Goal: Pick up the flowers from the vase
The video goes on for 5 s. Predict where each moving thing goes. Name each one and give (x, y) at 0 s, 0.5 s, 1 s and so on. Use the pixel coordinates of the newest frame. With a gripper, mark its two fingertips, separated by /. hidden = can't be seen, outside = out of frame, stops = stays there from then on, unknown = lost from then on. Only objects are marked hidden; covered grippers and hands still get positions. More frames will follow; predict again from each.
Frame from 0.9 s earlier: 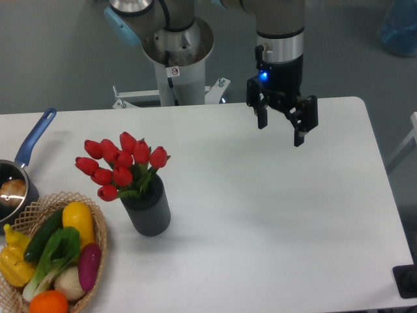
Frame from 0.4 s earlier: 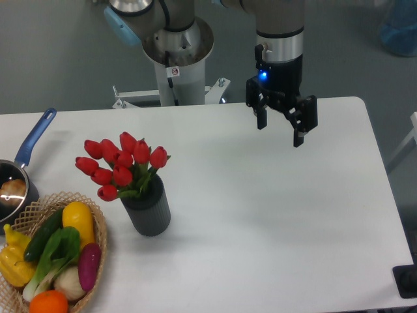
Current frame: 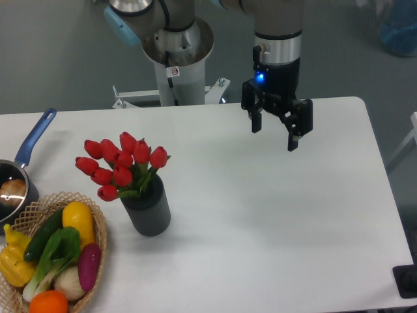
gripper: (290, 148)/(257, 132) (282, 159)/(249, 141) (256, 175)/(226, 153) (227, 184)/(202, 159) (197, 181)/(173, 154) (176, 180)/(151, 150) (161, 181)/(138, 150) (154, 184)/(133, 153) (147, 197)/(127, 165) (145, 197)/(126, 164) (142, 196)/(122, 164)

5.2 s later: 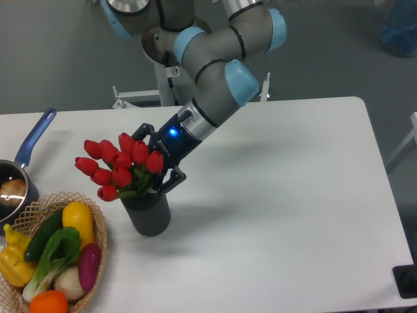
red tulip bouquet: (126, 172) (124, 172) (124, 171) (126, 167) (130, 157) (133, 145) (134, 135) (135, 123) (135, 111) (137, 99) (153, 99)
gripper: (140, 195)/(124, 168) (135, 191)/(125, 174) (135, 189)/(128, 178) (135, 187)/(127, 175) (140, 180)/(131, 167) (142, 168)/(131, 155) (139, 164)/(129, 150) (140, 152)/(128, 138) (140, 140)/(128, 126) (140, 131)/(127, 117) (152, 124)/(138, 110)

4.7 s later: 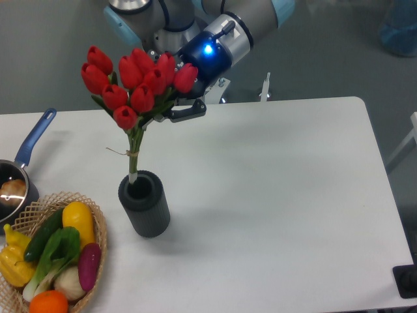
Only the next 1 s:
red tulip bouquet: (137, 95) (160, 101) (183, 106)
gripper: (140, 127)/(127, 113) (165, 124)/(151, 110) (194, 133)/(179, 120)

